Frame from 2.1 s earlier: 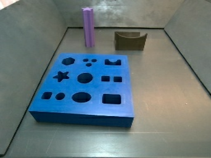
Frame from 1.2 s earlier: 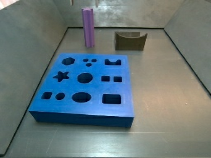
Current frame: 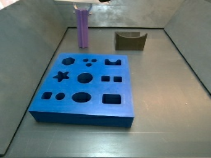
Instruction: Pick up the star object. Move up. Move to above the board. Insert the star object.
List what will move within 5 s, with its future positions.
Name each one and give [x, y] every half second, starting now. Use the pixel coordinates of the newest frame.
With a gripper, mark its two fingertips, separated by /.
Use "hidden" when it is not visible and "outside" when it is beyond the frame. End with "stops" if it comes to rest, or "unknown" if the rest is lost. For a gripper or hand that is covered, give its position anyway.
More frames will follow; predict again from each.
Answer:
purple star peg: [83, 29] [82, 26] [82, 23] [81, 21] hidden hidden hidden hidden [101, 1] [91, 6] [80, 13]
gripper: [88, 22]/[79, 21] [88, 21]/[79, 20] [88, 21]/[79, 20] [87, 8]/[77, 8] outside outside outside outside outside outside outside

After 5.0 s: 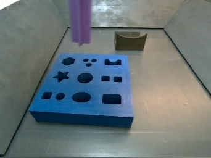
purple star peg: [80, 13] [55, 21] [57, 39] [55, 45] [52, 51] [56, 53] [58, 53] [59, 53] [61, 53] [65, 54] [65, 54]
blue board with shaped holes: [85, 84] [85, 84] [85, 84] [85, 84] [85, 84] [86, 85] [86, 85] [87, 85] [88, 85] [90, 85] [90, 82]
gripper: outside [67, 2]/outside [67, 25]/[49, 24] [63, 36]/[45, 35] [62, 41]/[45, 40] [66, 42]/[49, 40] [70, 42]/[53, 40] [70, 42]/[54, 40] [71, 46]/[56, 44] [73, 50]/[58, 47] [77, 47]/[63, 45]

